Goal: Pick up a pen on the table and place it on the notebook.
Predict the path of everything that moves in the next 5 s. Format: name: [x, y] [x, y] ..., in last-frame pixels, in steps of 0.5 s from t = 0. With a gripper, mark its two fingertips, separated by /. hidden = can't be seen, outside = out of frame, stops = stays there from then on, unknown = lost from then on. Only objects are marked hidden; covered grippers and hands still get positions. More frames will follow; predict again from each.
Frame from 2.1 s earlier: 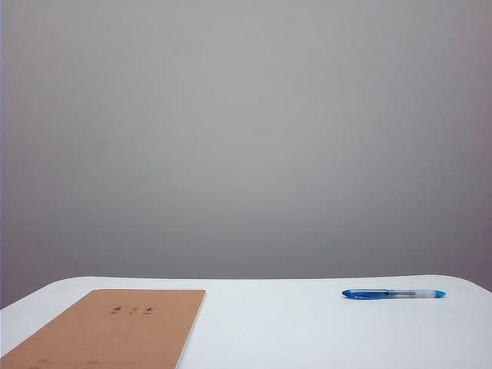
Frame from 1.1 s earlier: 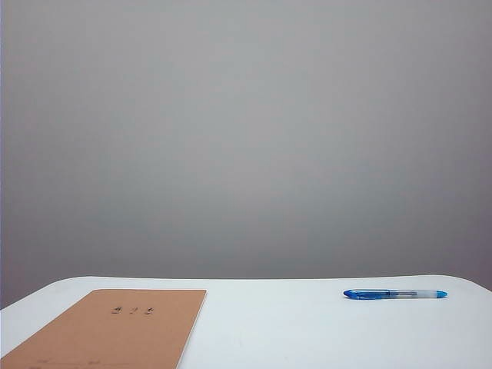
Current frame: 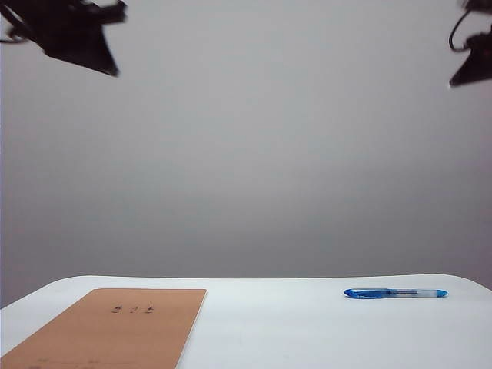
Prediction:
blue pen: [394, 294] [394, 294] [394, 294] [395, 294] [399, 294] [375, 271] [312, 191] [206, 187] [142, 257] [116, 293] [110, 318]
robot's left gripper: [119, 76]/[119, 76] [145, 113]/[145, 113] [147, 113]/[147, 113] [162, 117]/[162, 117] [164, 120]/[164, 120] [164, 124]/[164, 124] [154, 110]/[154, 110] [91, 73]/[91, 73] [1, 115]/[1, 115] outside outside
robot's right gripper: [452, 80]/[452, 80] [402, 236]/[404, 231] [406, 278]/[398, 254] [403, 296]/[394, 275] [400, 300]/[396, 287] [390, 291]/[390, 290] [313, 191]/[313, 191] [204, 182]/[205, 182] [134, 257]/[136, 257] [103, 289]/[106, 289] [88, 303]/[123, 301]

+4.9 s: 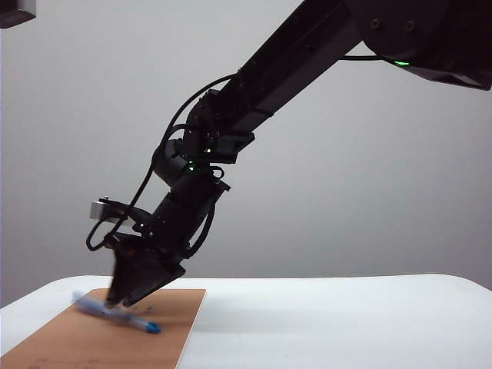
blue pen: [116, 314] [93, 328] stops
robot's right gripper: [104, 308]/[115, 307] [93, 226]/[134, 231] [219, 20]/[242, 32] outside outside outside outside outside outside outside outside

